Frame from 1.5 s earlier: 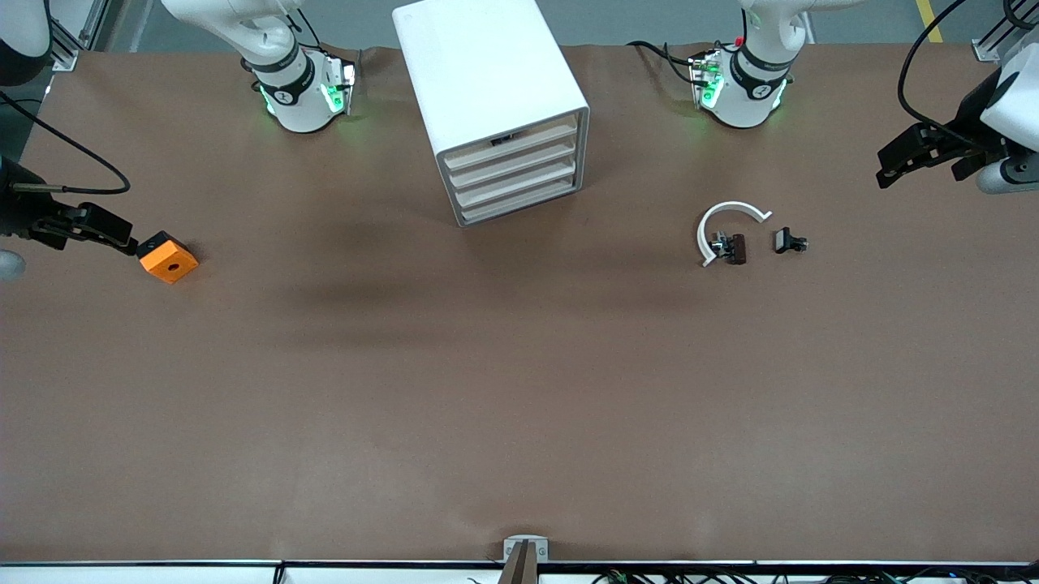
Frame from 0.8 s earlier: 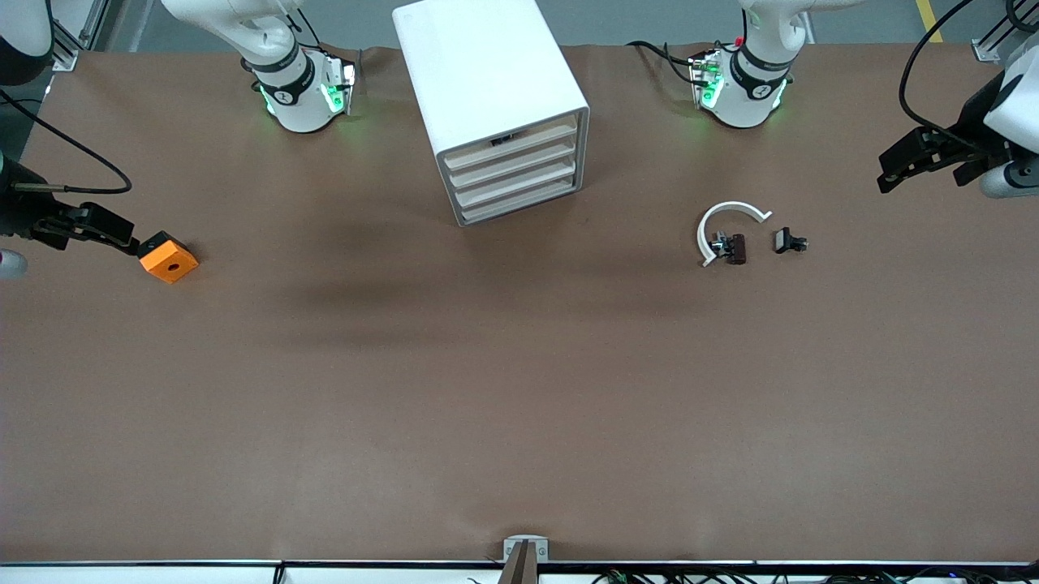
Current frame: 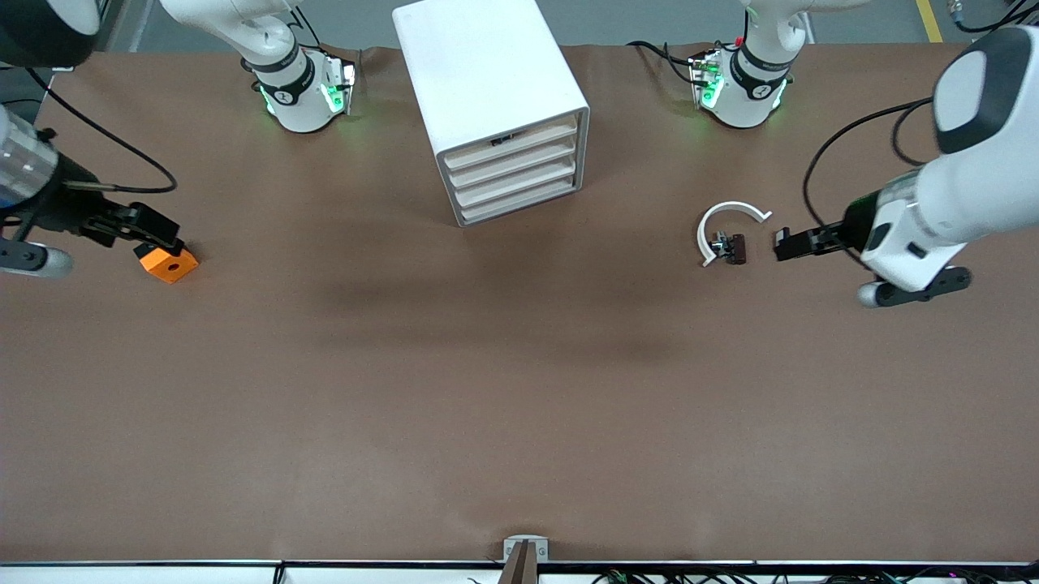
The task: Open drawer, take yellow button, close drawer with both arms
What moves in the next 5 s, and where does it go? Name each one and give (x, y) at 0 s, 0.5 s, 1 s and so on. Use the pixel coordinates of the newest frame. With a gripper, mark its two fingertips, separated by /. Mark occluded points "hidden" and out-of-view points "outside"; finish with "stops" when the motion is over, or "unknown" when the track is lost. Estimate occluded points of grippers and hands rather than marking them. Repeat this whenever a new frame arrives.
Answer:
robot's left gripper: (779, 254)/(831, 243) (713, 272)/(755, 243) (652, 295)/(678, 250) (618, 296)/(627, 245) (637, 245)/(651, 197) (629, 230)/(646, 189) (609, 223)/(627, 181) (579, 216)/(599, 178) (553, 208)/(565, 174) (536, 197)/(540, 165) (523, 177)/(524, 152)
robot's right gripper: (116, 241)/(178, 250) (163, 252)/(211, 282) (239, 234)/(276, 274) (317, 205)/(351, 248) (360, 199)/(390, 244) (370, 198)/(401, 243) (394, 193)/(425, 236) (401, 195)/(429, 241) (410, 193)/(439, 239) (415, 195)/(445, 239) (420, 192)/(449, 237)

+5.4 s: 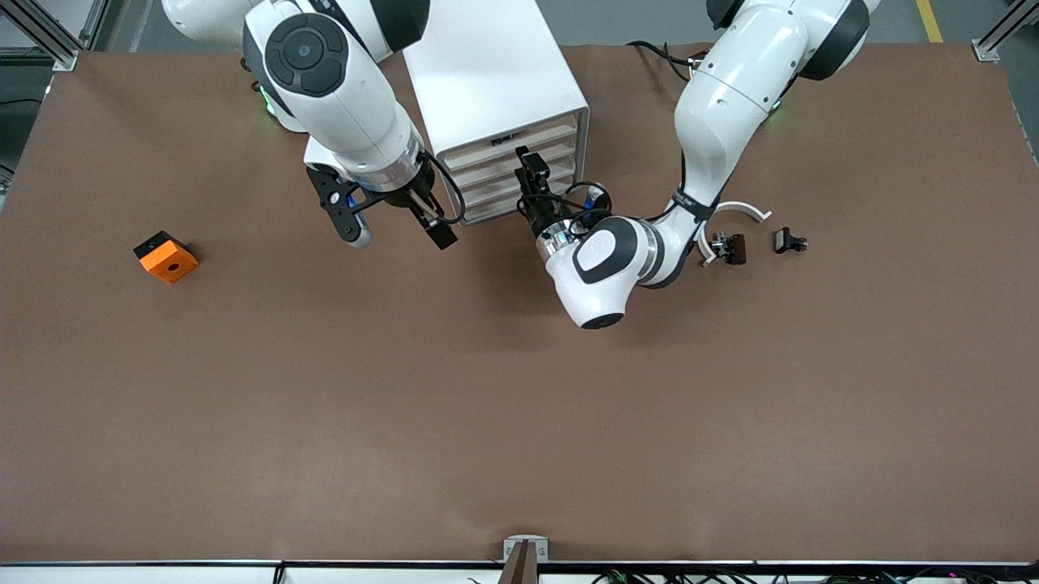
white drawer: (494, 91) (494, 91) (494, 91) (494, 95) (502, 119) (509, 138) (514, 150) stops
yellow button with black base: hidden hidden hidden hidden (517, 152) (524, 172) (531, 184) stops
robot's left gripper: (518, 168)/(519, 147) (517, 158)/(516, 144) (509, 145)/(509, 139) (511, 148)/(510, 144) (519, 173)/(519, 168) (525, 193)/(525, 188) (530, 215)/(531, 205) (553, 259)/(558, 223) (598, 298)/(611, 253) (642, 303)/(656, 256) (698, 312)/(718, 263)
robot's right gripper: (421, 193)/(449, 238) (427, 194)/(455, 239) (427, 195)/(456, 240) (428, 196)/(457, 241) (432, 195)/(460, 239) (442, 193)/(470, 238) (466, 189)/(493, 233) (493, 174)/(520, 215) (509, 172)/(534, 213) (507, 173)/(529, 215) (516, 180)/(532, 210)

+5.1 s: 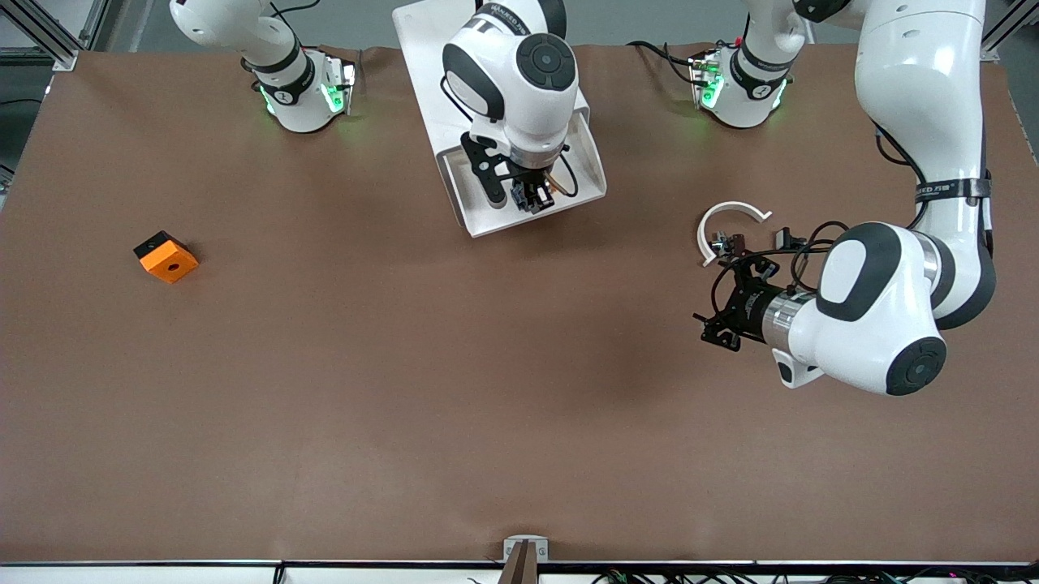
white drawer: (516, 156) (516, 156) (516, 156) (516, 156) (516, 156) (516, 156) (516, 156) (516, 155) (509, 137) (499, 110) (494, 92)
yellow button with black base: (534, 190) (533, 190) (496, 194) (385, 190) (284, 232) (222, 265) (209, 288) (199, 310) (204, 315) stops
robot's left gripper: (698, 314)/(721, 266) (701, 310)/(735, 268) (679, 306)/(723, 275) (671, 290)/(720, 263) (629, 279)/(679, 258) (596, 257)/(645, 242) (559, 261)/(608, 253) (536, 250)/(582, 244) (505, 211)/(551, 207) (491, 179)/(536, 176) (486, 170)/(530, 166)
robot's right gripper: (518, 185)/(529, 208) (518, 192)/(527, 210) (482, 193)/(493, 212) (354, 197)/(375, 211) (243, 241)/(268, 248) (198, 291)/(220, 293) (173, 314)/(194, 315) (186, 324)/(206, 324) (190, 326)/(209, 327) (194, 326)/(213, 327) (190, 328)/(220, 329)

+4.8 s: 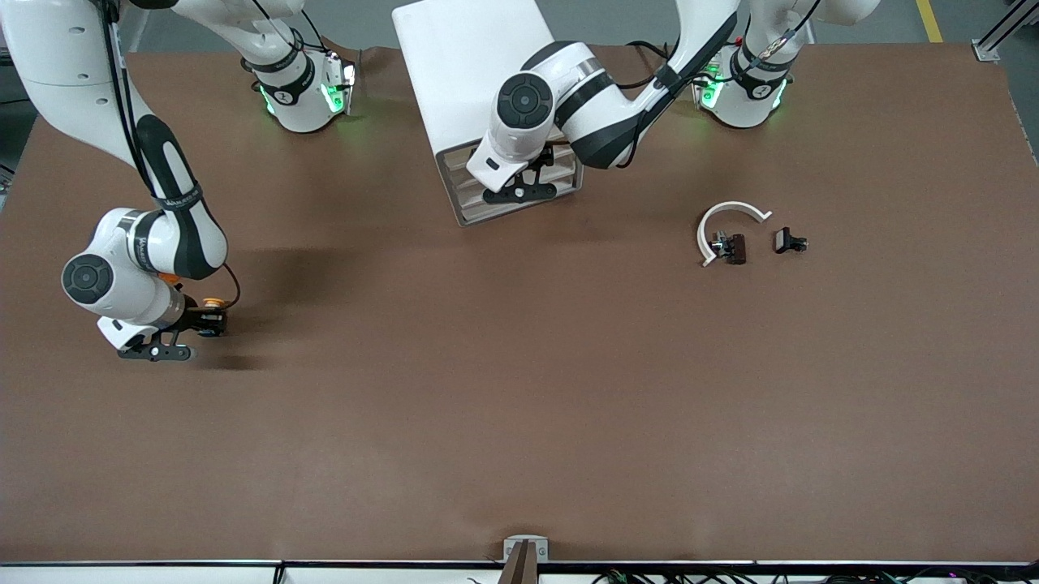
robot's left gripper: (486, 169)/(530, 166) (503, 207)/(548, 198) (616, 306)/(664, 288) (749, 328)/(798, 302) (816, 275)/(875, 251) (879, 239)/(946, 229) (903, 202)/(975, 204) (894, 177)/(964, 179) (881, 169)/(950, 172) stops
robot's right gripper: (196, 326)/(217, 327) (168, 334)/(213, 336) (143, 311)/(194, 311) (94, 262)/(153, 263) (42, 233)/(109, 234) (32, 223)/(101, 225) (30, 222)/(101, 223) (25, 222)/(97, 223) (34, 224)/(106, 223) stops

